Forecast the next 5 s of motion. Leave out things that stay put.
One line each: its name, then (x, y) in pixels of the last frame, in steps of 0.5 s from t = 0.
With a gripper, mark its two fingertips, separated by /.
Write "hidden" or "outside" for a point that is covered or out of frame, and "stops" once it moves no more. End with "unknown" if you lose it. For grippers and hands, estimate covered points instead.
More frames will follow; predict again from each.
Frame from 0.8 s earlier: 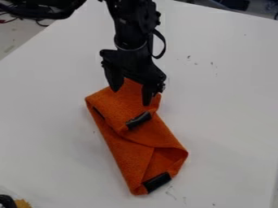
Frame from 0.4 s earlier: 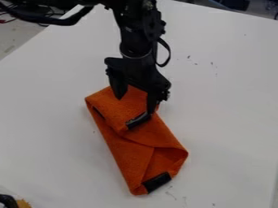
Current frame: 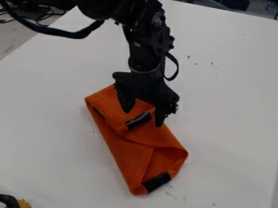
black robot gripper: (127, 113)/(159, 126) (124, 115)/(154, 128) (125, 118)/(149, 129) (134, 121)/(139, 121) (133, 94)/(138, 96) (130, 73)/(135, 75) (124, 88)/(146, 95) (120, 101)/(150, 111) (116, 120)/(146, 130) (122, 125)/(140, 130) (127, 119)/(136, 123)

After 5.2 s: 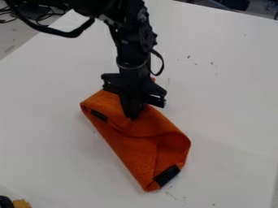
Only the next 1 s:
orange cloth with black tabs: (138, 130) (134, 125) (130, 122)
black robot gripper: (129, 117)/(135, 119) (115, 86)/(121, 88) (93, 69)/(99, 71)

